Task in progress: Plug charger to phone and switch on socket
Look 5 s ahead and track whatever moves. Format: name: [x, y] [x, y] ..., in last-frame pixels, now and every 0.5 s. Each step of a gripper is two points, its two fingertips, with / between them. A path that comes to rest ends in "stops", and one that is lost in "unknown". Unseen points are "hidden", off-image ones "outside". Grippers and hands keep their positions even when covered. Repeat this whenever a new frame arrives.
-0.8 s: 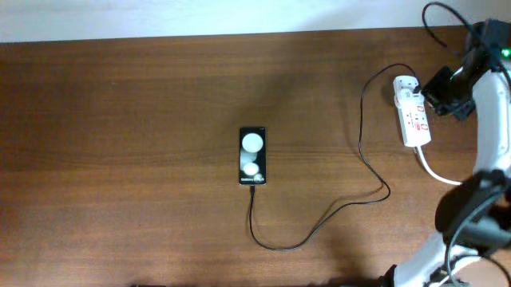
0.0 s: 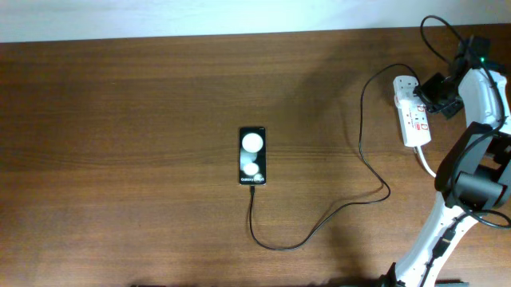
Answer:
robot's left gripper: outside outside outside outside outside outside [55, 278]/[105, 258] [119, 186]/[157, 174] [125, 187]/[166, 179] [118, 188]/[159, 177] [114, 189]/[155, 177]
robot's right gripper: [426, 105]/[426, 105] [416, 110]/[416, 110] [426, 105]/[426, 105] [419, 107]/[419, 107] [411, 115]/[411, 115] outside outside outside outside outside outside

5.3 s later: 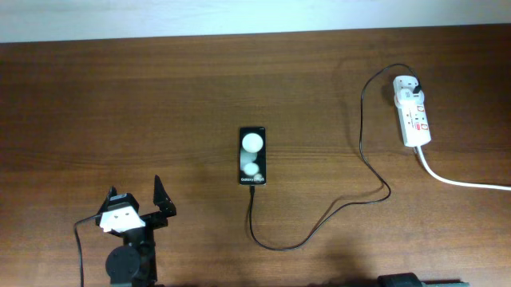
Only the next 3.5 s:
robot's right gripper: outside outside [471, 220]/outside [394, 163]/[434, 169] [368, 169]/[410, 171] stops

